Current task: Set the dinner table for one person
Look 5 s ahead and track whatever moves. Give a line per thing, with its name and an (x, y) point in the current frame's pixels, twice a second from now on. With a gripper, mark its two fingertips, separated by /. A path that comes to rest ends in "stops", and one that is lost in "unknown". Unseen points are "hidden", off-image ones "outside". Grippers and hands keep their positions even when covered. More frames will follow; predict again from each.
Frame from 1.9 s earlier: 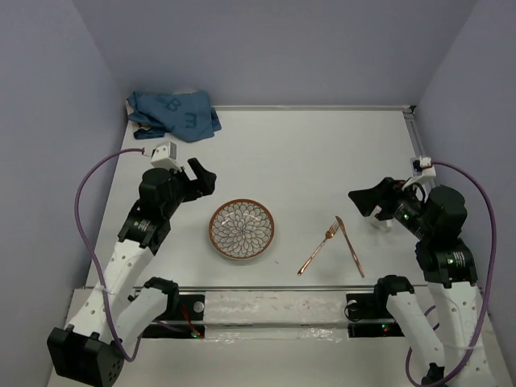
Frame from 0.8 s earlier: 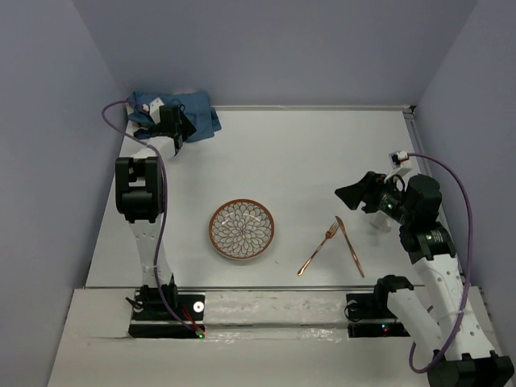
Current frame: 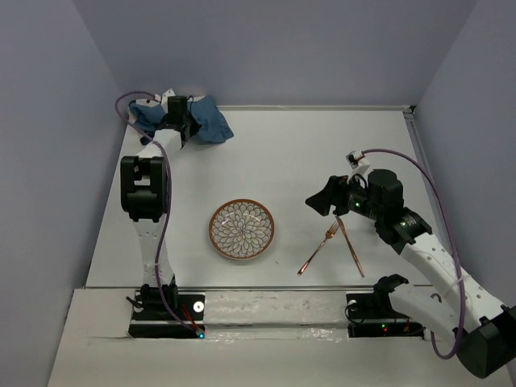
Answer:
blue cartoon placemat: (182, 119) (244, 142) (268, 157) (262, 158) (260, 156) (260, 156) (260, 154) (260, 144) (260, 144) (258, 155) (259, 157)
robot's left gripper: (196, 126)/(196, 126) (244, 86)/(244, 86) (259, 64)/(259, 64) (227, 101)/(252, 96) (194, 161)/(212, 150) (210, 177)/(225, 165) (221, 174)/(233, 164) (230, 156)/(230, 156) (207, 118)/(233, 108) (214, 185)/(235, 176) (219, 183)/(230, 164)
robot's right gripper: (305, 200)/(319, 197) (307, 192)/(324, 189) (306, 189)/(324, 188) (298, 201)/(314, 201) (285, 214)/(302, 212) (279, 209)/(295, 207) (285, 202)/(288, 201) (292, 186)/(292, 186) (300, 167)/(300, 167) (308, 185)/(308, 185) (311, 191)/(311, 191)

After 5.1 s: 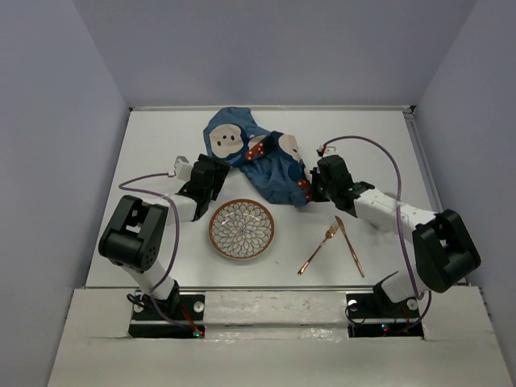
blue cartoon placemat: (259, 157) (259, 157) (259, 157) (260, 145) (260, 137) (264, 153) (267, 168) (268, 168) (268, 168) (268, 164) (270, 153)
robot's left gripper: (220, 182)/(228, 162) (218, 176)/(220, 164) (209, 164)/(209, 164) (202, 113)/(202, 113) (181, 146)/(181, 146) (182, 155)/(182, 155) (180, 155)/(180, 155) (180, 156)/(180, 156) (180, 156)/(180, 156) (178, 146)/(178, 146) (147, 74)/(147, 74)
robot's right gripper: (311, 192)/(311, 192) (309, 191)/(309, 191) (309, 191)/(309, 191) (337, 115)/(337, 115) (324, 181)/(343, 184) (323, 197)/(335, 201) (315, 215)/(329, 217) (317, 215)/(330, 217) (324, 215)/(324, 215) (331, 183)/(331, 183) (388, 97)/(388, 97)

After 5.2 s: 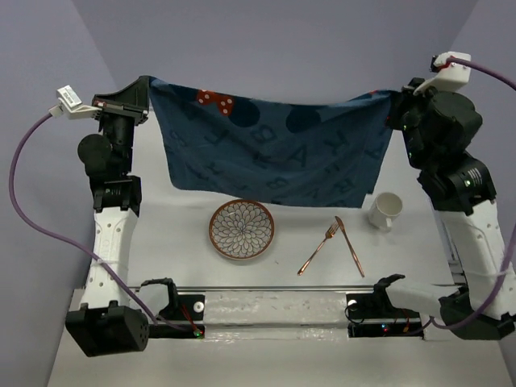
blue cartoon placemat: (271, 148) (263, 117) (262, 102) (261, 126) (260, 150) (259, 161) stops
flower-patterned plate: (241, 229) (241, 229) (241, 229) (241, 229) (241, 229) (241, 229) (241, 229) (243, 232) (248, 223) (254, 173) (257, 154)
robot's left gripper: (143, 76)/(143, 76) (155, 70)/(155, 70) (164, 117)/(164, 117) (180, 169)/(180, 169) (182, 190)/(182, 190) (172, 188)/(174, 176) (166, 177)/(172, 163) (190, 161)/(207, 160) (198, 176)/(221, 181) (198, 179)/(221, 185) (202, 181)/(225, 188)
robot's right gripper: (395, 92)/(395, 92) (369, 59)/(369, 59) (356, 124)/(356, 124) (341, 189)/(341, 189) (340, 197)/(340, 197) (336, 200)/(342, 202) (280, 213)/(299, 213) (263, 226)/(268, 227) (279, 231)/(279, 231) (284, 163)/(284, 163) (277, 153)/(277, 153)

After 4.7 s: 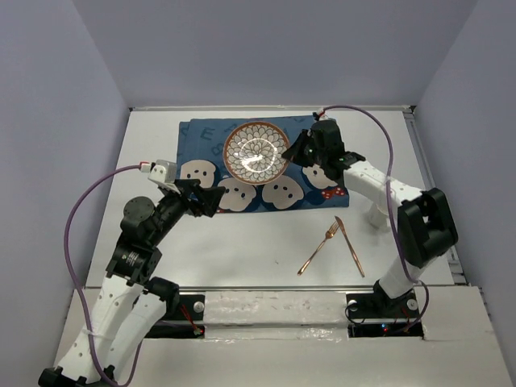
white mug: (385, 210) hidden hidden hidden (385, 210) (385, 210) (384, 210) (366, 182) (329, 133) (322, 128) (323, 125)
robot's left gripper: (200, 180)/(223, 187) (202, 181)/(225, 188) (202, 181)/(225, 188) (202, 181)/(226, 188) (206, 184)/(228, 193) (209, 187)/(232, 198) stops
robot's right gripper: (282, 155)/(282, 155) (278, 156)/(278, 156) (279, 157)/(279, 157) (272, 150)/(288, 159) (343, 163)/(361, 174) (372, 190)/(390, 204) (376, 202)/(380, 205) (368, 168)/(369, 168) (320, 120)/(320, 120) stops

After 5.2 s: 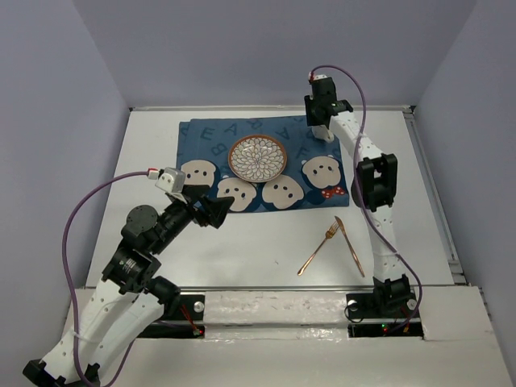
copper fork: (319, 247) (319, 247) (319, 247) (319, 247) (319, 247) (318, 247) (315, 245) (293, 214) (254, 181) (214, 158) (216, 170)
robot's left gripper: (210, 186)/(233, 196) (210, 186)/(233, 196) (206, 185)/(230, 195) (206, 186)/(229, 197) (207, 187)/(230, 198) (207, 187)/(230, 199) (208, 187)/(231, 199) (205, 186)/(229, 197) (183, 183)/(210, 187) (170, 183)/(198, 183) (173, 184)/(200, 184)
robot's right gripper: (313, 120)/(321, 119) (313, 111)/(333, 110) (300, 180)/(324, 181) (307, 240)/(328, 243) (310, 250)/(321, 252) (314, 249)/(315, 250) (319, 249)/(319, 249) (295, 215)/(295, 215) (255, 179)/(255, 179) (216, 160)/(216, 160) (218, 169)/(218, 169)

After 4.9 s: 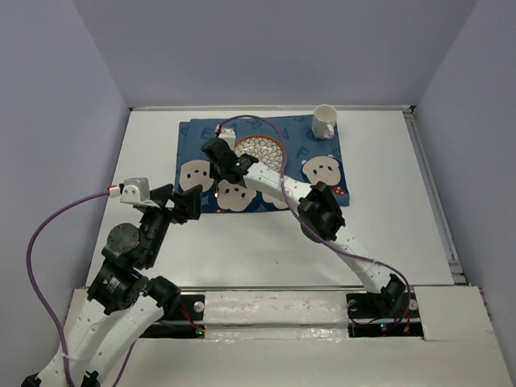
copper knife: hidden hidden hidden hidden (349, 246) (349, 246) (349, 246) (344, 245) (336, 243) (339, 228) (311, 193)
robot's left gripper: (173, 183)/(200, 184) (173, 184)/(201, 184) (174, 184)/(201, 184) (176, 185)/(203, 188) (177, 186)/(203, 192) (177, 187)/(203, 193) (177, 187)/(203, 194) (177, 187)/(203, 194) (177, 187)/(203, 194) (179, 187)/(204, 194) (181, 186)/(207, 191)
robot's right gripper: (216, 169)/(216, 169) (218, 170)/(218, 170) (210, 170)/(221, 170) (296, 214)/(306, 215) (335, 243)/(356, 254) (341, 239)/(358, 249) (338, 243)/(355, 251) (337, 246)/(346, 251) (335, 251)/(335, 252) (339, 240)/(340, 240) (312, 198)/(312, 198)

